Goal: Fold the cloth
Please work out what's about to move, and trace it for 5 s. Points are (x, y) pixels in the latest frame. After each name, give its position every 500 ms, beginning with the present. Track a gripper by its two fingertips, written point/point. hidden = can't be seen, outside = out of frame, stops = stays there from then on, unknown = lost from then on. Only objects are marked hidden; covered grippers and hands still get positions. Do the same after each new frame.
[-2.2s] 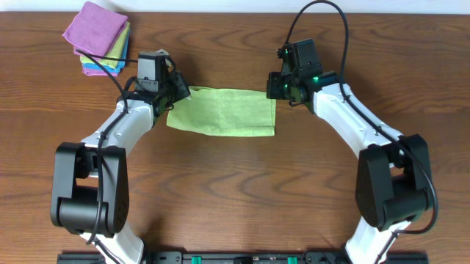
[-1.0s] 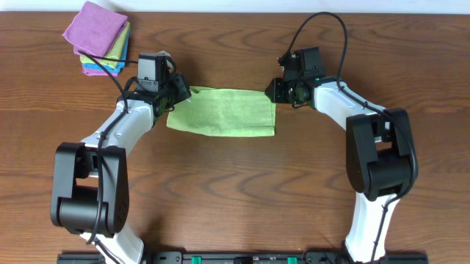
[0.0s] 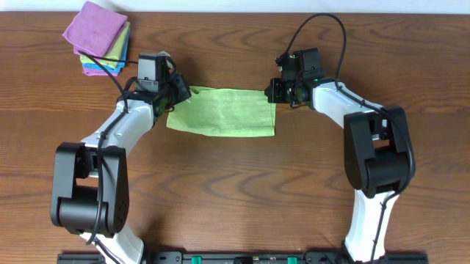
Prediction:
light green cloth: (223, 112) (224, 111) (228, 99) (230, 101) (228, 101) (225, 100) (224, 103) stops
robot's left gripper: (184, 87)/(184, 87) (184, 94)/(184, 94) (183, 72)/(184, 71) (183, 83)/(183, 83) (175, 76)/(176, 76) (173, 97)/(174, 97) (173, 99)/(173, 99) (174, 100)/(175, 100) (173, 105)/(177, 103) (163, 108)/(187, 101) (176, 86)/(177, 86)
robot's right gripper: (266, 92)/(266, 92) (269, 90)/(269, 90) (283, 68)/(283, 68) (284, 80)/(284, 80) (274, 73)/(274, 73) (270, 100)/(270, 100) (274, 101)/(274, 101) (271, 107)/(271, 107) (271, 108)/(271, 108) (271, 106)/(291, 105) (284, 89)/(284, 89)

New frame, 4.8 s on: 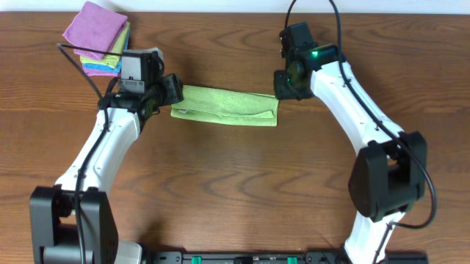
light green cloth: (223, 106) (223, 106) (223, 106) (223, 106) (224, 108) (225, 109) (225, 109) (224, 110) (239, 106) (280, 96) (253, 99)
robot's left gripper: (163, 88)/(180, 84) (188, 91)/(188, 91) (191, 104)/(192, 104) (191, 105)/(192, 104) (191, 106)/(192, 106) (191, 111)/(191, 111) (191, 111)/(191, 111) (191, 110)/(191, 110) (189, 107)/(190, 107) (181, 91)/(181, 90) (177, 98)/(178, 98)
robot's right gripper: (284, 91)/(291, 90) (280, 85)/(280, 85) (269, 98)/(269, 98) (269, 119)/(269, 119) (272, 123)/(272, 123) (292, 101)/(306, 104) (283, 100)/(298, 105) (266, 105)/(277, 110) (275, 109)/(275, 109) (311, 90)/(311, 90) (252, 102)/(252, 102)

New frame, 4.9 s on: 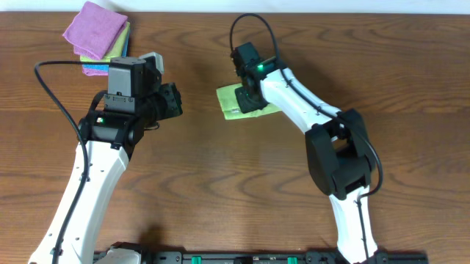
light green cloth: (254, 99) (243, 99) (234, 99) (235, 100) (236, 101) (238, 104) (239, 104) (237, 102) (234, 101) (231, 100) (224, 99)
robot's left gripper: (178, 95)/(178, 95) (177, 98)/(177, 98) (172, 92)/(173, 92) (177, 89)/(178, 89) (206, 101)/(207, 101) (204, 107)/(204, 107) (204, 108)/(205, 108) (205, 108)/(206, 108) (207, 109)/(208, 109) (206, 107)/(206, 107) (152, 85)/(153, 85)
robot's right gripper: (253, 102)/(253, 102) (252, 94)/(252, 94) (243, 87)/(243, 87) (253, 90)/(253, 90) (259, 102)/(259, 102) (259, 107)/(259, 107) (259, 105)/(259, 105) (258, 96)/(258, 96) (240, 95)/(240, 95) (236, 93)/(236, 93) (231, 89)/(231, 89)

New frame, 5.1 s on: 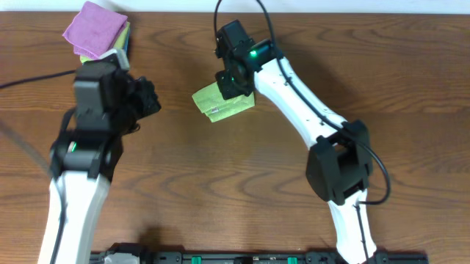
light green cloth: (224, 99) (220, 99) (220, 99) (221, 99) (222, 99) (219, 101) (214, 94) (182, 50) (123, 18) (82, 4) (86, 10)
robot's left gripper: (149, 85)/(150, 85) (137, 106)/(138, 106) (152, 102)/(177, 92) (187, 110)/(208, 98) (191, 111)/(211, 98) (200, 111)/(218, 100) (204, 101)/(205, 100) (186, 59)/(186, 59) (95, 1)/(96, 1) outside outside
robot's right gripper: (228, 89)/(228, 89) (187, 129)/(206, 110) (239, 69)/(239, 69) (245, 79)/(245, 79) (244, 88)/(244, 88) (232, 95)/(232, 95) (240, 94)/(240, 94) (260, 74)/(260, 74) (260, 77)/(260, 77) (261, 83)/(261, 83) (258, 85)/(258, 85)

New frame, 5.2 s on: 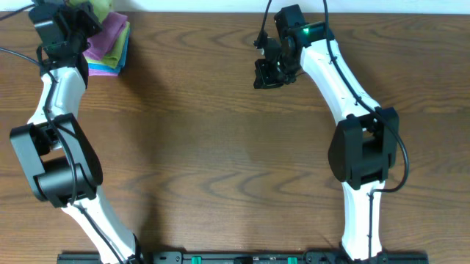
light green cloth: (88, 13) (91, 21) (87, 26) stops
robot's left gripper: (87, 5)/(87, 5) (83, 30)/(104, 15) (83, 48)/(102, 28) (95, 59)/(112, 38) (81, 67)/(100, 42) (74, 79)/(104, 56) (123, 106)/(163, 100) (137, 167)/(175, 167) (138, 169)/(175, 167) (135, 170)/(172, 168) (109, 162)/(149, 158)
robot's right gripper: (255, 86)/(255, 86) (253, 86)/(253, 86) (250, 87)/(250, 87) (244, 91)/(244, 91) (240, 94)/(240, 94) (245, 101)/(245, 101) (274, 92)/(274, 92) (294, 159)/(305, 152) (285, 171)/(318, 149) stops

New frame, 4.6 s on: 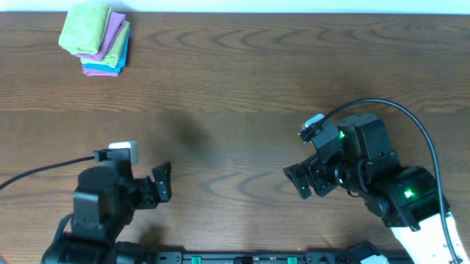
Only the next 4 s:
robot's left gripper: (129, 167)/(167, 165) (111, 162)/(150, 159) (120, 163)/(156, 161) stops
robot's right gripper: (285, 171)/(318, 149) (285, 171)/(318, 149) (286, 171)/(318, 149) (286, 171)/(318, 149) (286, 171)/(318, 149) (315, 155)/(355, 132) (320, 173)/(358, 158) stops

